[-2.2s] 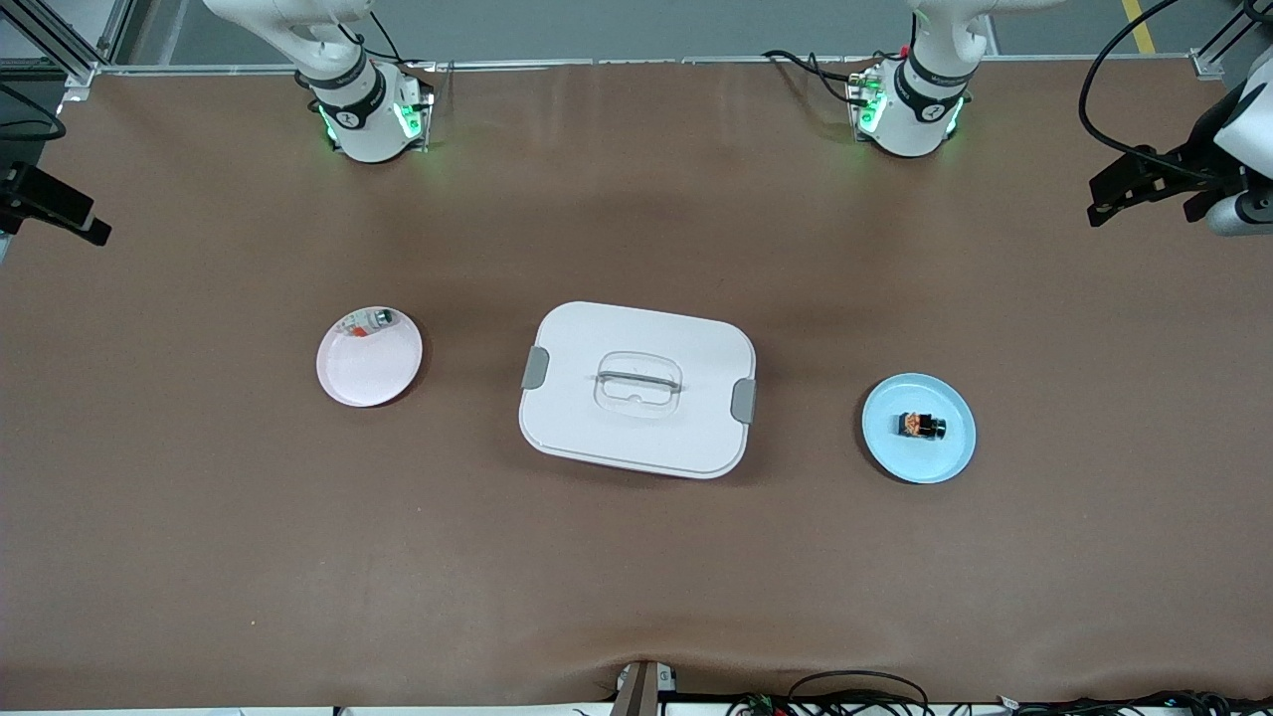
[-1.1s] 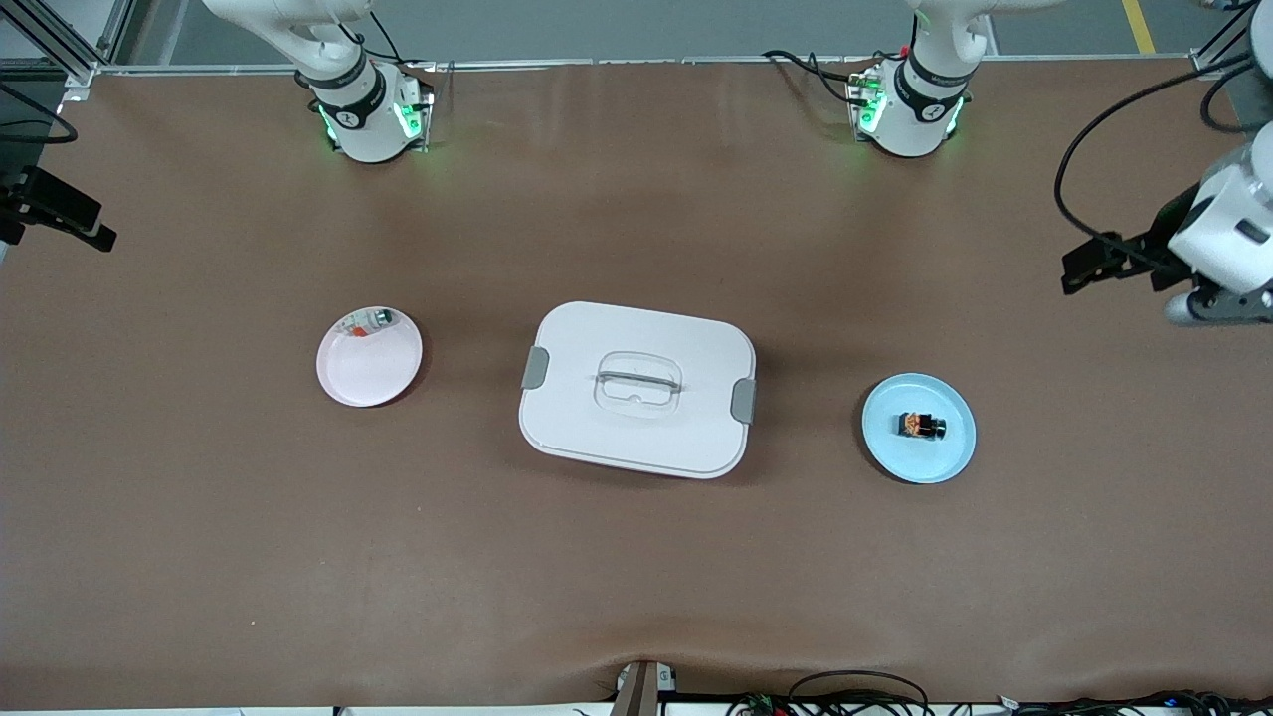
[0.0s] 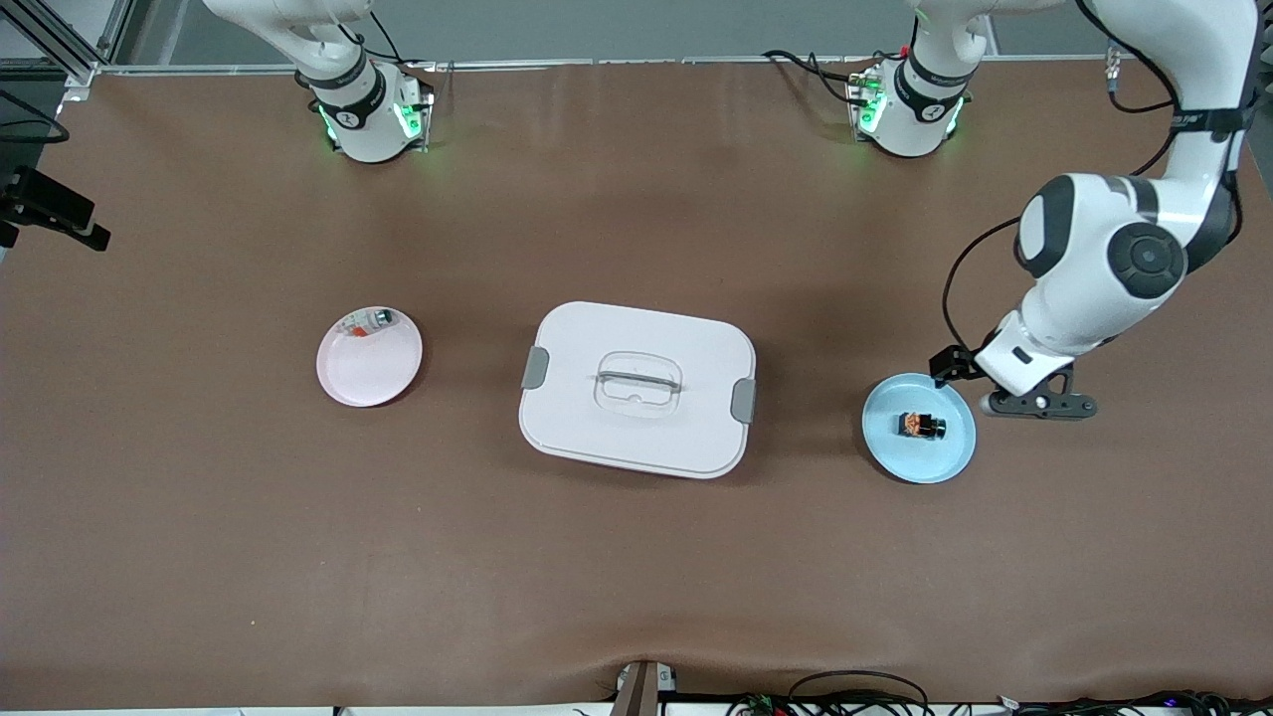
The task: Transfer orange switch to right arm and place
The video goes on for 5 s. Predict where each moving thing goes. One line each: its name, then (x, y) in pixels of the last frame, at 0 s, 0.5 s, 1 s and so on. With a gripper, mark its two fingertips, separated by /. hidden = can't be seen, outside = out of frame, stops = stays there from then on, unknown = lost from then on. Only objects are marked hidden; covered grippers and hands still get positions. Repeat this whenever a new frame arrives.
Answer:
orange and black switch: (921, 426) (921, 426) (921, 426) (919, 425) (917, 424) (933, 416) (960, 389) (940, 361) (863, 341) (751, 322) (686, 318)
robot's left gripper: (939, 384)/(1000, 387) (916, 403)/(973, 409) (909, 412)/(964, 420) (898, 419)/(951, 427) (896, 417)/(938, 424) (912, 409)/(952, 414) (946, 385)/(994, 387) (916, 350)/(968, 346) (822, 330)/(867, 314) (722, 322)/(757, 289) (659, 325)/(683, 282)

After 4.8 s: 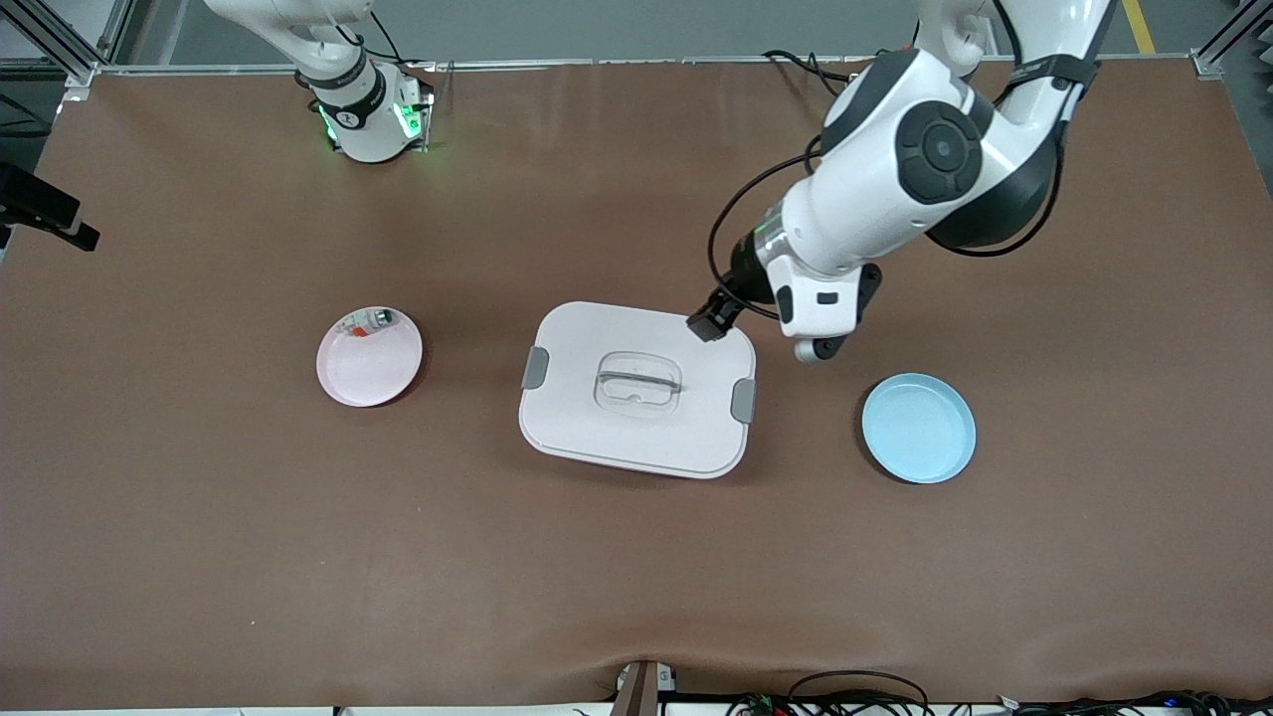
orange and black switch: (714, 318) (656, 318) (617, 318) (612, 316) (608, 313) (607, 312) (602, 309) (592, 302) (591, 303) (586, 306) (564, 312)
robot's left gripper: (692, 324)/(721, 285) (634, 331)/(652, 286) (595, 335)/(605, 287) (586, 328)/(596, 280) (584, 327)/(594, 279) (584, 327)/(594, 280) (584, 327)/(594, 279) (574, 318)/(585, 271) stops
robot's right gripper: (9, 240)/(93, 242) (46, 255)/(121, 252) (194, 292)/(257, 281) (359, 304)/(398, 289) (483, 277)/(522, 248) (524, 292)/(567, 266) (537, 311)/(579, 290) (562, 314)/(605, 293) (568, 313)/(612, 293) (593, 310)/(609, 302) (593, 310)/(609, 302)

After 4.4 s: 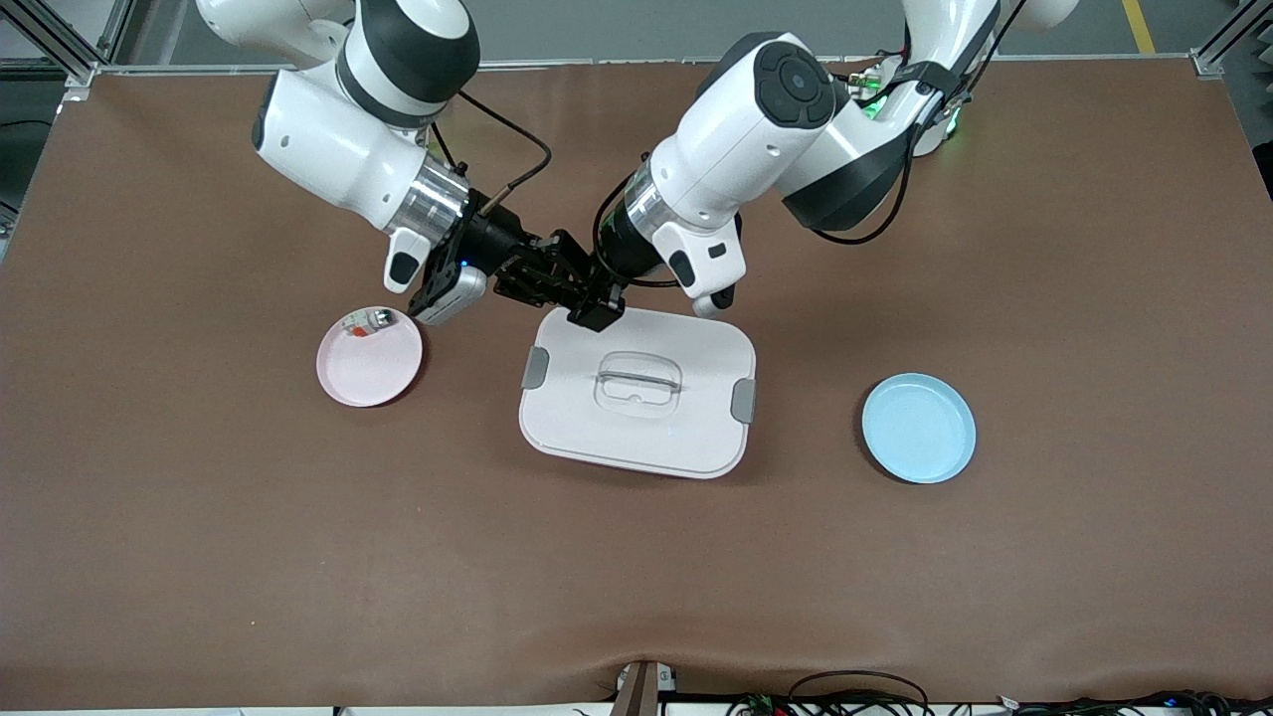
orange and black switch: (591, 304) (569, 310) (547, 316) (524, 322) (461, 330) (418, 337) (396, 344) (377, 351) stops
robot's left gripper: (573, 319)/(585, 272) (573, 320)/(585, 273) (582, 330)/(598, 267) (674, 349)/(704, 291) (801, 346)/(858, 304) (930, 329)/(1004, 304) (1018, 331)/(1098, 315) (1041, 306)/(1123, 290) (1056, 297)/(1141, 288) (1072, 277)/(1159, 269) (1077, 272)/(1164, 264)
robot's right gripper: (590, 311)/(610, 301) (593, 310)/(609, 302) (590, 314)/(607, 306) (515, 331)/(531, 313) (445, 330)/(456, 310) (418, 350)/(426, 330) (390, 361)/(395, 342) (386, 356)/(390, 338) (374, 358)/(379, 340) (370, 368)/(376, 351) (369, 367)/(375, 350)

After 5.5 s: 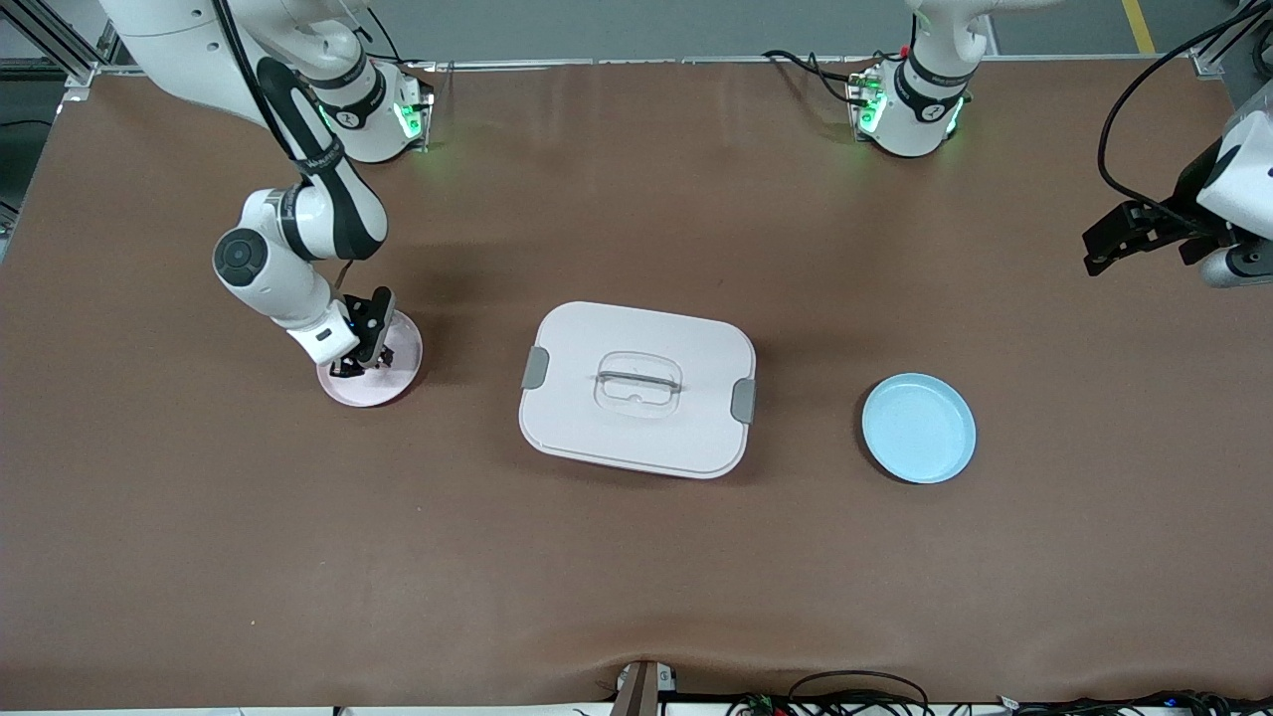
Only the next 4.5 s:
robot's left gripper: (1092, 269)/(1180, 258) (1090, 272)/(1177, 262) (1089, 272)/(1176, 263) (1089, 270)/(1178, 265) (1091, 268)/(1180, 263) (1092, 266)/(1181, 261) (1083, 260)/(1171, 256) (1073, 254)/(1161, 253) (1062, 247)/(1148, 252) (1063, 238)/(1149, 243)
robot's right gripper: (371, 366)/(376, 349) (364, 378)/(377, 335) (358, 369)/(380, 322) (334, 360)/(371, 317) (276, 339)/(329, 303) (197, 299)/(267, 275) (143, 274)/(221, 264) (68, 243)/(153, 239) (56, 257)/(143, 254) (69, 235)/(153, 233)

